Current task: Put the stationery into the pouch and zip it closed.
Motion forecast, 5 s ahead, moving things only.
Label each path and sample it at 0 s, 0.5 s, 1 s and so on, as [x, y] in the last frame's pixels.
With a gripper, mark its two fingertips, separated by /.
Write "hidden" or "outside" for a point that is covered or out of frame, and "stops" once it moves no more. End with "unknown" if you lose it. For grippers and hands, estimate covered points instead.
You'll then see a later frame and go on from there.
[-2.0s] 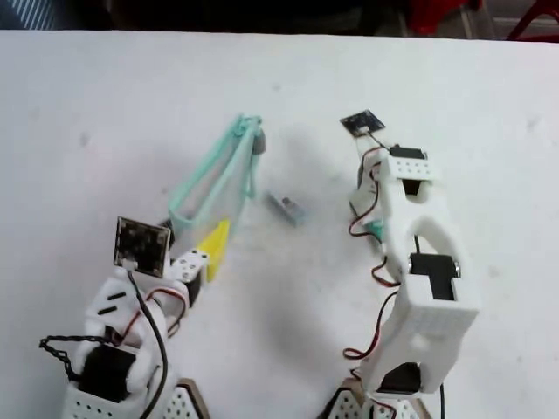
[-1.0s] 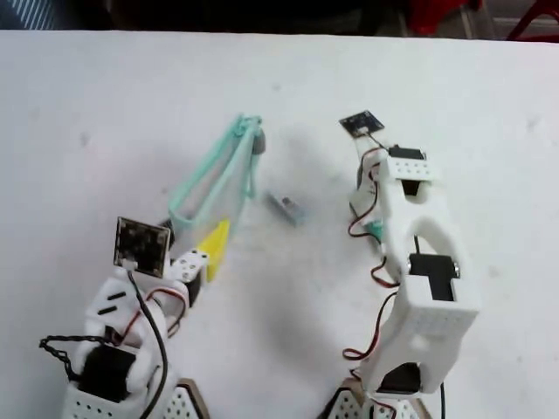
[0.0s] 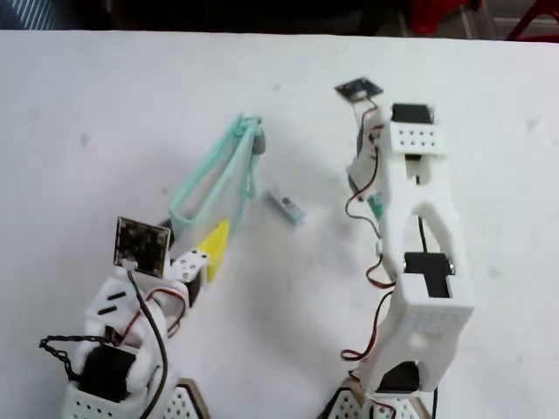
translucent pouch with teal zipper: [218, 188] [218, 188] [218, 188] [218, 188] [218, 188] [235, 195] [234, 196] [229, 193] [232, 192] [219, 183] [209, 181]
green glue stick with white cap: [371, 194] [337, 179] [323, 175] [314, 174] [306, 172] [236, 165] [205, 176] [204, 183] hidden hidden hidden
left gripper: [182, 212]/[228, 219] [182, 212]/[228, 219] [182, 212]/[228, 219] [182, 212]/[228, 219] [182, 212]/[228, 219] [201, 218]/[241, 234] [199, 218]/[236, 235] [189, 215]/[227, 231] [192, 214]/[232, 227] [182, 216]/[221, 221] [177, 217]/[210, 218]
right gripper: [359, 196]/[383, 188] [323, 177]/[348, 168] [306, 170]/[333, 157] [293, 165]/[322, 147] [279, 160]/[311, 138] [201, 148]/[229, 121] [174, 167]/[197, 142] [186, 168]/[213, 141] [214, 150]/[253, 116] [282, 106]/[312, 85] [308, 134]/[334, 121]

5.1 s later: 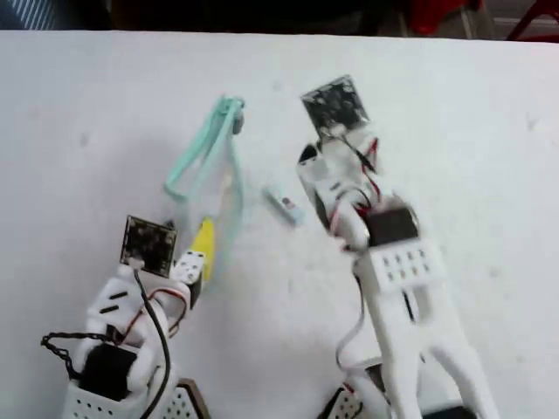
small light blue eraser: [286, 207] [286, 207] [287, 207] [293, 209] [299, 208] [302, 207] [306, 206] [307, 206] [307, 206] [308, 196] [311, 171]
left gripper: [177, 217]/[209, 217] [171, 217]/[204, 215] [171, 217]/[204, 215] [171, 217]/[204, 215] [171, 217]/[213, 216] [172, 217]/[219, 218] stops
right gripper: [308, 144]/[335, 132] [276, 202]/[304, 188] [281, 212]/[307, 198] [288, 212]/[313, 200] [292, 211]/[314, 200] [295, 210]/[314, 200] [298, 209]/[315, 200] [299, 209]/[315, 200] [299, 209]/[315, 200] [300, 199]/[317, 190] [303, 174]/[321, 166]

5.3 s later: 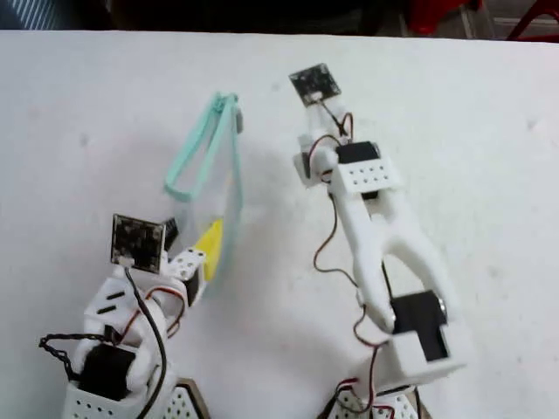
translucent pouch with teal zipper: [209, 182] [209, 182] [223, 179] [229, 179] [227, 178] [228, 178] [228, 178] [226, 177] [230, 180] stops
small light blue eraser: [313, 155] [313, 119] [297, 131] [248, 146] [209, 151] [215, 149] hidden hidden hidden hidden hidden
left gripper: [174, 216]/[221, 218] [174, 216]/[221, 218] [196, 217]/[235, 225] [202, 217]/[238, 228] [202, 217]/[238, 229] [202, 218]/[238, 231] [202, 218]/[238, 231] [196, 219]/[229, 226] [193, 218]/[219, 223] stops
right gripper: [305, 160]/[323, 152] [303, 123]/[325, 115] [283, 132]/[307, 121] [235, 148]/[256, 133] [197, 153]/[218, 139] [200, 159]/[234, 135] [203, 161]/[241, 130] [266, 119]/[280, 110] [310, 132]/[320, 130] [242, 145]/[259, 150] [227, 157]/[251, 155]

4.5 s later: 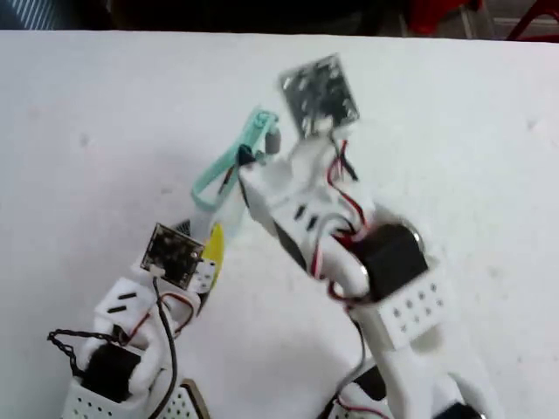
translucent pouch with teal zipper: [230, 180] [230, 180] [230, 180] [235, 181] [254, 152] [261, 184] [275, 214] [304, 234] [301, 232] [297, 230] [293, 234]
left gripper: [193, 218]/[219, 223] [193, 218]/[219, 223] [194, 218]/[220, 223] [204, 220]/[238, 231] [184, 218]/[230, 229] [181, 212]/[228, 224] [197, 223]/[237, 252] [197, 240]/[239, 278] [174, 196]/[219, 216] [177, 217]/[223, 247] [192, 224]/[227, 253]
right gripper: [242, 145]/[259, 150] [227, 157]/[251, 155] [218, 170]/[247, 160] [229, 173]/[245, 165] [255, 146]/[267, 139] [267, 183]/[275, 172] [282, 212]/[285, 199] [310, 222]/[308, 208] [304, 223]/[301, 209] [299, 218]/[295, 204] [290, 223]/[286, 209]

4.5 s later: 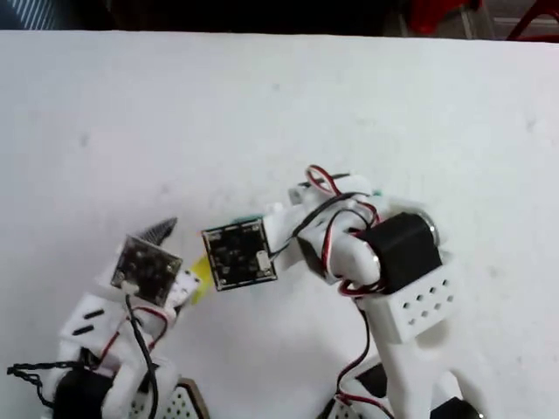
translucent pouch with teal zipper: [297, 230] [293, 234] [288, 238] [286, 241] [285, 243] [283, 248] [274, 262] [268, 271] [263, 263] [262, 245] [264, 223]
left gripper: [177, 217]/[223, 247] [192, 224]/[227, 253] [206, 231]/[231, 259] [214, 236]/[234, 263] [217, 239]/[237, 267] [218, 241]/[240, 273] [209, 237]/[246, 288] [209, 244]/[250, 304] [224, 259]/[245, 298] [230, 257]/[243, 275] [230, 246]/[246, 250]
right gripper: [299, 218]/[295, 204] [290, 223]/[286, 209] [282, 227]/[278, 213] [276, 232]/[272, 218] [273, 238]/[268, 223] [267, 246]/[261, 231] [250, 265]/[242, 250] [240, 276]/[231, 260] [237, 278]/[227, 262] [239, 265]/[238, 220] [245, 240]/[260, 148]

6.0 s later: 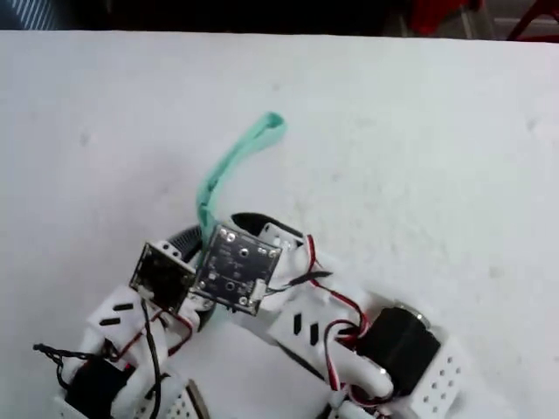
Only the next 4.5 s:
translucent pouch with teal zipper: [238, 206] [238, 206] [238, 206] [238, 206] [238, 206] [240, 216] [224, 245] [217, 243] stops
left gripper: [210, 224]/[230, 237] [210, 224]/[230, 237] [210, 224]/[230, 237] [209, 224]/[229, 236] [208, 224]/[229, 236] [208, 227]/[231, 237] [199, 230]/[230, 238] [196, 230]/[218, 230] stops
right gripper: [215, 248]/[231, 216] [214, 246]/[227, 215] [211, 241]/[218, 226] [213, 241]/[219, 226] [214, 240]/[220, 227] [231, 224]/[242, 209] [232, 234]/[243, 220] [238, 236]/[247, 223] [235, 240]/[243, 229] [233, 240]/[241, 230]

